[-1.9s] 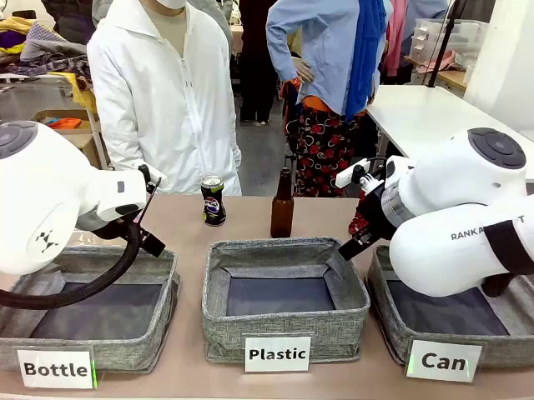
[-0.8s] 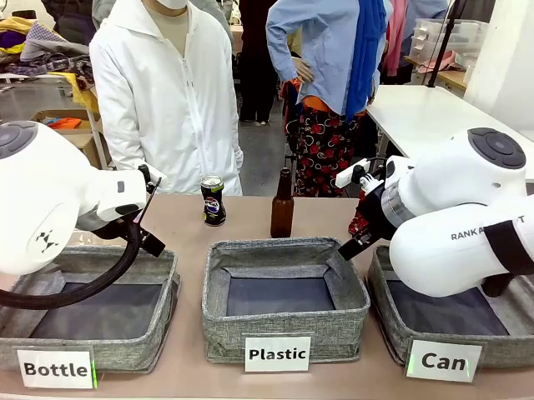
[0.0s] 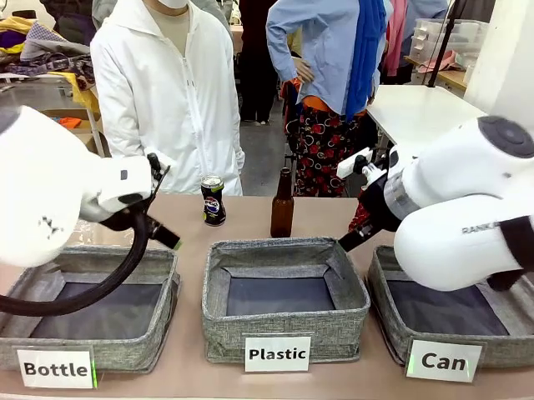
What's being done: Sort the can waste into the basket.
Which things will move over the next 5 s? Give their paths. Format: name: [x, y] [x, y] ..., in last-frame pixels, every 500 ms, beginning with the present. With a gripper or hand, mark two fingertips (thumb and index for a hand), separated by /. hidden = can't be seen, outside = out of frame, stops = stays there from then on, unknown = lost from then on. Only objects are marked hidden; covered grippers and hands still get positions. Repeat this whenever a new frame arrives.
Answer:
large clear plastic bottle: [78, 222] [78, 222] [78, 222] [78, 222] [78, 222] [78, 222] [76, 216] [72, 201] [131, 217] [204, 240] [267, 267]
hand on the left: outside outside outside outside outside [138, 182]/[124, 187] [96, 186]/[69, 192] [92, 175]/[59, 183] [141, 188]/[117, 199] [203, 207]/[191, 221] [259, 237]/[250, 251]
robot's left gripper: [180, 243]/[152, 224] [108, 174]/[97, 165] outside outside outside stops
robot's right gripper: [369, 222]/[340, 242] [412, 180]/[378, 182] outside outside outside outside [499, 209]/[463, 202] [465, 204]/[433, 204] [453, 191]/[426, 198] [413, 187]/[406, 202] [406, 210]/[407, 220]

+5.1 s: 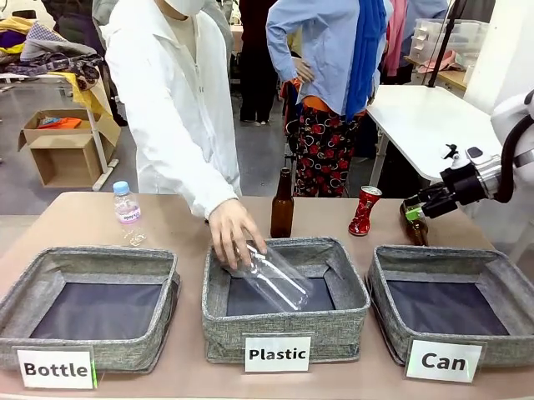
large clear plastic bottle: [270, 275] [279, 285] stops
crushed red can: [365, 211] [365, 211] [365, 211] [365, 211] [365, 211] [365, 211] [369, 205] [378, 186] [411, 193] [490, 253] [487, 254]
brown glass bottle: [282, 207] [282, 207] [282, 207] [282, 207] [282, 207] [282, 207] [282, 207] [282, 207] [282, 207] [282, 207] [281, 191]
hand on the left: [264, 252]/[249, 264] [264, 204]/[257, 221] [192, 122]/[186, 133] outside outside outside outside outside outside outside [180, 192]/[176, 199]
hand on the right: outside outside outside outside outside outside outside [253, 195]/[259, 198] [274, 187]/[282, 191] [270, 210]/[295, 224] [266, 192]/[282, 210]
robot's right gripper: [403, 206]/[405, 216] [393, 202]/[394, 212] [377, 211]/[379, 222] [364, 214]/[368, 225] [356, 215]/[362, 227] [350, 216]/[356, 223] [350, 216]/[354, 221] [355, 196]/[356, 196] [395, 218]/[395, 218] [480, 282]/[480, 282] [474, 263]/[488, 284]

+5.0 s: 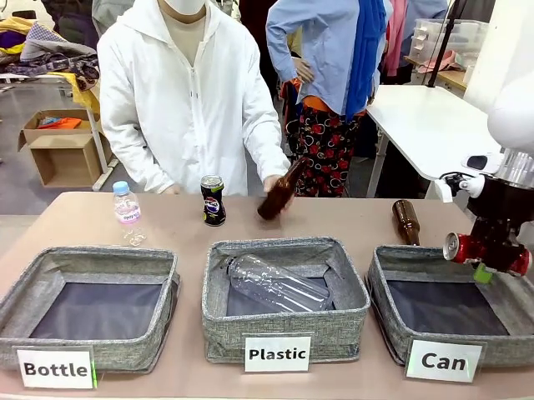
crushed red can: [487, 254] [471, 315] stops
brown glass bottle: [281, 191] [250, 138] [214, 119] [112, 143] [77, 263] [77, 304] [69, 306] stops
hand on the left: [180, 192]/[176, 199] [216, 136]/[227, 158] [206, 110]/[214, 132] [118, 125]/[102, 152] [87, 233]/[56, 256] [95, 258]/[73, 279] [158, 192]/[151, 201] [173, 180]/[169, 188] [173, 178]/[170, 186] [162, 164]/[157, 171] [145, 180]/[128, 190]
hand on the right: [266, 192]/[282, 210] [242, 128]/[237, 151] [229, 137]/[227, 148] [242, 190]/[246, 195] [236, 191]/[238, 196] [235, 190]/[236, 195] [232, 192]/[235, 196] [234, 191]/[237, 195] [234, 191]/[237, 196] [244, 194]/[249, 197] [259, 194]/[264, 199]
robot's left gripper: outside outside outside outside outside outside outside outside outside [15, 153]/[37, 165] [124, 157]/[121, 164]
robot's right gripper: [474, 263]/[488, 284] [473, 264]/[483, 282] [448, 246]/[450, 257] [417, 186]/[420, 170] [413, 193]/[416, 179] stops

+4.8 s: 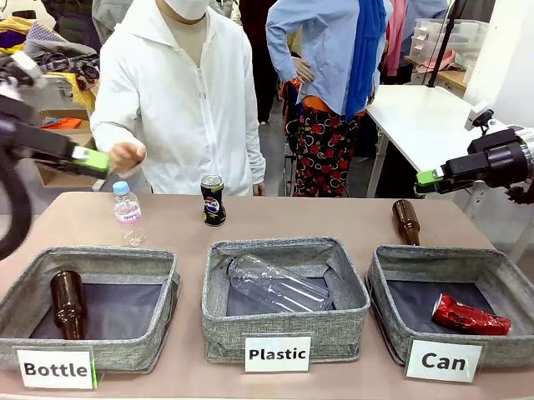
small water bottle with blue cap: [128, 215] [128, 215] [189, 213] [237, 259] [248, 297] [244, 301] stops
hand on the left: [142, 153]/[135, 162] [150, 221]/[117, 232] [198, 207]/[179, 227] [238, 239]/[225, 260] [212, 210]/[204, 222] [185, 166]/[180, 175] [182, 164]/[178, 172] [186, 167]/[183, 175] [193, 171]/[190, 178] [208, 169]/[203, 175] [219, 169]/[214, 173]
hand on the right: [255, 194]/[259, 198] [266, 195]/[270, 199] [266, 195]/[270, 199] [261, 191]/[263, 196] [257, 190]/[259, 195] [248, 193]/[252, 197] [240, 194]/[245, 198] [249, 195]/[256, 199] [262, 195]/[270, 199] [332, 208]/[353, 208] [388, 219]/[416, 213]
robot's left gripper: [110, 164]/[111, 172] [44, 120]/[52, 136] outside outside [22, 119]/[25, 140] outside [66, 143]/[60, 153] [140, 194]/[129, 172] [142, 196]/[131, 173] [154, 198]/[148, 176] [177, 204]/[173, 185]

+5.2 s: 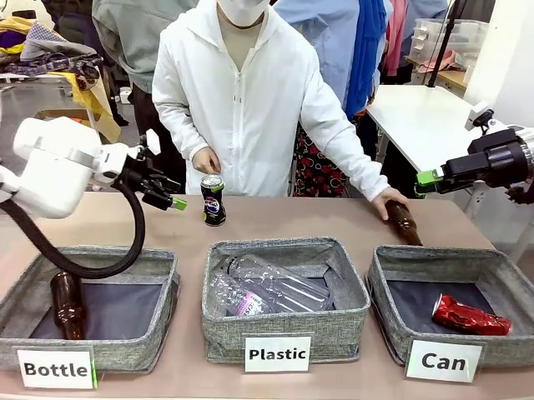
brown glass bottle: [403, 223] [315, 199] [223, 198] [159, 237] [134, 281] [125, 300] [130, 301] [131, 301] [132, 301] [133, 302] [141, 305]
hand on the left: [219, 169]/[214, 173] [211, 172]/[205, 176] [198, 174]/[194, 179] [184, 175]/[179, 180] [172, 175]/[168, 180] [175, 179]/[171, 183] [179, 181]/[175, 185] [169, 178]/[163, 184] [166, 177]/[160, 183] outside outside
hand on the right: [385, 219]/[410, 210] [313, 193]/[332, 201] [235, 183]/[246, 208] [168, 208]/[184, 238] [149, 234]/[158, 258] [189, 172]/[187, 189] [262, 170]/[268, 176] [244, 186]/[247, 191] [239, 188]/[241, 193] outside [244, 191]/[246, 196]
robot's left gripper: [185, 207]/[180, 189] [202, 212]/[198, 195] [201, 213]/[198, 195] [71, 202]/[75, 178] outside outside outside/[9, 154] [145, 210]/[162, 182] [167, 202]/[171, 180] [200, 210]/[200, 191] [210, 218]/[210, 199]

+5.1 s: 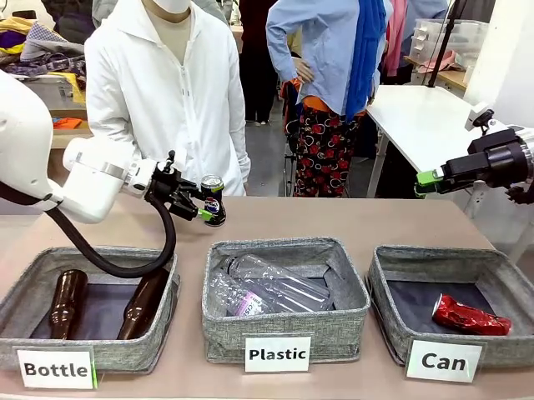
black Pepsi can: [213, 201] [213, 202] [204, 196] [187, 185] [119, 209] [111, 231] [175, 220] [340, 213] [439, 219] [436, 243] [434, 267]
robot's left gripper: [212, 218]/[212, 200] [223, 210]/[223, 206] [223, 207]/[223, 207] [205, 195]/[207, 187] [116, 233]/[128, 220] [110, 248]/[123, 234] [192, 219]/[204, 205] [380, 178]/[383, 168] [466, 235]/[459, 224] [450, 240]/[443, 229] [451, 245]/[445, 230]
robot's right gripper: [415, 193]/[418, 179] [415, 193]/[418, 179] [415, 193]/[418, 179] [416, 193]/[418, 179] [416, 193]/[418, 179] [416, 193]/[418, 179] [444, 191]/[441, 180] outside outside outside outside

